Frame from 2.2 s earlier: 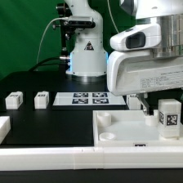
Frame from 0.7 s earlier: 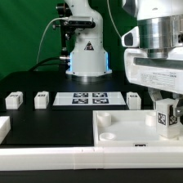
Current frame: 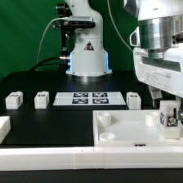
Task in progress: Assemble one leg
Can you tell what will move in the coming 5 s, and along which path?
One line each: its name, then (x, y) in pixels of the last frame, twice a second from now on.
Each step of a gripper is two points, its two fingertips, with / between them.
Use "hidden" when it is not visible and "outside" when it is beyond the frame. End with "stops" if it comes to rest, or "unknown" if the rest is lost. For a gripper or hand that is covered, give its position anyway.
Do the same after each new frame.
gripper: (160, 108)/(178, 117) (152, 111)/outside (150, 113)/outside (148, 116)/(179, 111) (157, 114)/(171, 112) (157, 113)/(173, 113) (162, 111)/(177, 113) (166, 111)/(176, 115) (168, 110)/(175, 115) (157, 109)/outside (152, 112)/outside

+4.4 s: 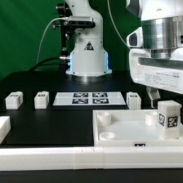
gripper: (160, 109)/outside (153, 112)/outside (150, 114)/outside (150, 116)/(177, 111) (157, 115)/(170, 112) (158, 114)/(174, 113) (161, 112)/(176, 114) (165, 111)/(176, 115) (162, 109)/(180, 116) (153, 111)/outside (150, 114)/outside

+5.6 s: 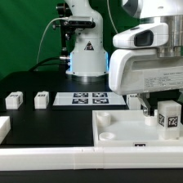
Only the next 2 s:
white table leg with tags: (169, 120) (166, 121) (159, 121) (150, 120) (143, 120)
white square tabletop: (138, 130) (136, 130) (131, 129) (125, 126) (120, 124)
gripper: (151, 115)/(177, 112) (157, 114)/(171, 112) (158, 113)/(174, 113) (143, 111)/(158, 114) (136, 109)/(154, 115)

